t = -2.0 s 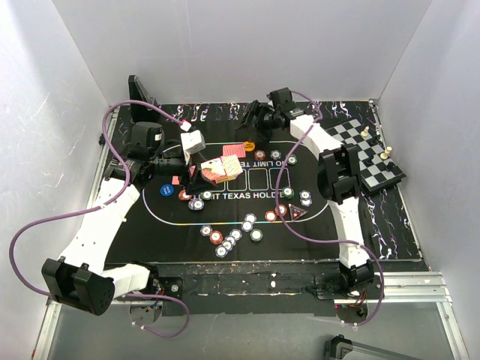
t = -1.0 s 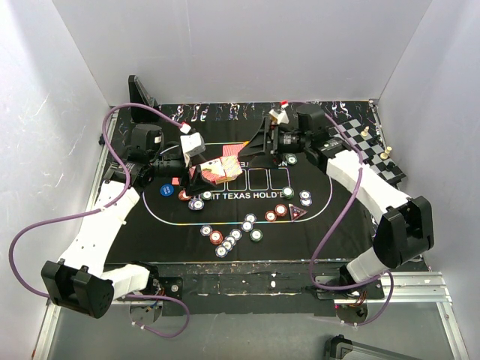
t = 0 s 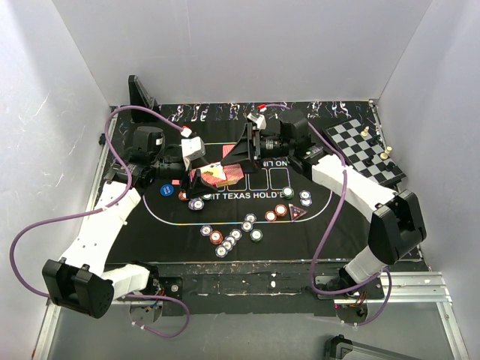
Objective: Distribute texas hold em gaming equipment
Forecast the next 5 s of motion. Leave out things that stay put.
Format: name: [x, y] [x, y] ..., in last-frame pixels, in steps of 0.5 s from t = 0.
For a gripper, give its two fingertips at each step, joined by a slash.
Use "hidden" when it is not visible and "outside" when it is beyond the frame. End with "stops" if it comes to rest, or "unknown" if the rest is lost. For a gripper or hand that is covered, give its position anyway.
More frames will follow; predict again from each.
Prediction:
robot's right gripper: [221, 162]/[227, 170] [218, 169]/[219, 172] [218, 171]/[219, 174] [218, 173]/[220, 175] [218, 173]/[219, 176] [219, 172]/[225, 181] [225, 175]/[228, 179] [232, 172]/[236, 178] [228, 175]/[234, 182] [232, 176]/[234, 180] [242, 172]/[244, 174]

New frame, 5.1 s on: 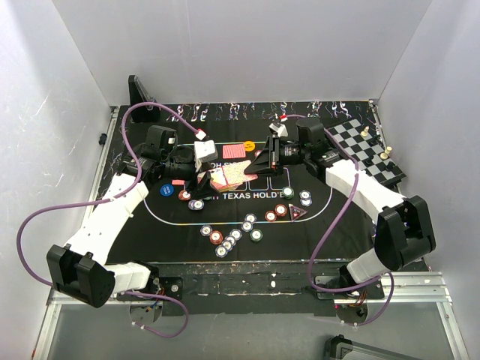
red-backed playing card: [241, 172] [258, 167] [265, 173] [264, 184] [264, 195] stops
robot's right gripper: [245, 171]/[247, 172] [262, 163]/[262, 163] [269, 180]/[269, 180] [265, 194]/[265, 194] [271, 192]/[277, 195] [263, 176]/[271, 179] [250, 185]/[258, 186] [251, 191]/[259, 191] [258, 200]/[266, 200] [261, 200]/[270, 201] [250, 185]/[258, 186]

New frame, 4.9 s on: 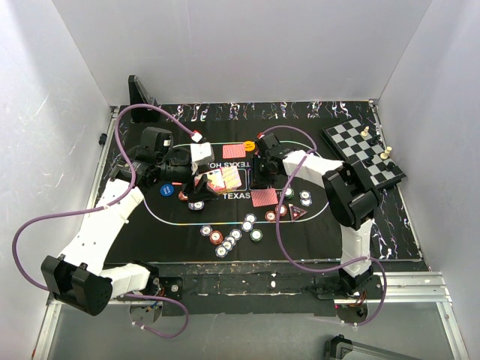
red-backed playing card: [264, 197] [268, 202] [271, 208] stops
robot's right gripper: [250, 185]/[258, 186] [258, 197]/[266, 198] [250, 181]/[261, 181] [246, 164]/[261, 169] [230, 168]/[239, 173] [226, 175]/[232, 179] [229, 172]/[234, 176] [234, 170]/[238, 172] [239, 168]/[247, 173] [229, 173]/[237, 178] [234, 170]/[239, 173]

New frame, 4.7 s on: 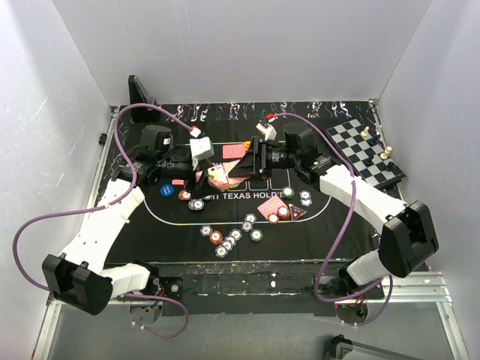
red-backed playing card: [235, 172] [237, 169] [245, 163] [236, 154] [225, 144] hidden hidden hidden hidden hidden hidden
robot's right gripper: [230, 173]/[237, 178] [237, 169]/[242, 172] [248, 164]/[250, 165] [257, 150]/[257, 150] [242, 138]/[242, 138] [191, 165]/[191, 165] [184, 165]/[190, 168] [184, 166]/[199, 171] [209, 136]/[225, 143] [243, 147]/[254, 154] [230, 166]/[240, 171]

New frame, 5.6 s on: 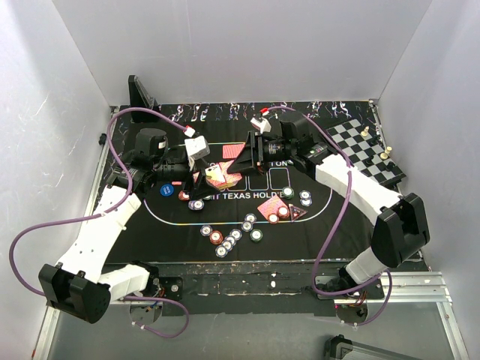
red-backed playing card: hidden [233, 171] [238, 165] [240, 150] [241, 135] [234, 144] [229, 151] stops
robot's right gripper: [228, 170]/[233, 174] [234, 167]/[237, 170] [244, 163]/[246, 164] [261, 147]/[261, 147] [247, 132]/[247, 132] [230, 142]/[230, 142] [230, 144]/[241, 153] [235, 123]/[250, 135] [240, 142]/[251, 152] [223, 164]/[233, 172] [226, 171]/[231, 175]

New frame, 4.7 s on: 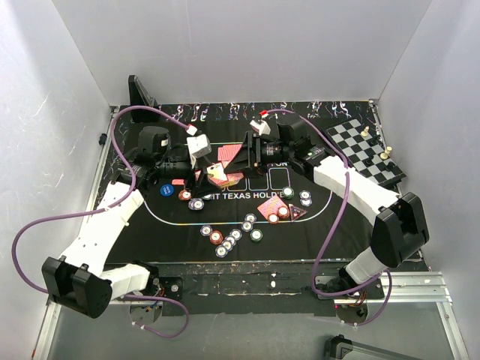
red-backed playing card: hidden [234, 170] [242, 166] [256, 161] [262, 170] [261, 192] [266, 201] stops
robot's right gripper: [225, 170]/[232, 176] [231, 169]/[235, 172] [244, 162]/[246, 165] [262, 154]/[263, 154] [265, 170]/[265, 170] [265, 190]/[265, 190] [270, 197]/[276, 200] [274, 187]/[283, 190] [260, 156]/[276, 162] [229, 164]/[241, 170] [221, 170]/[230, 176]

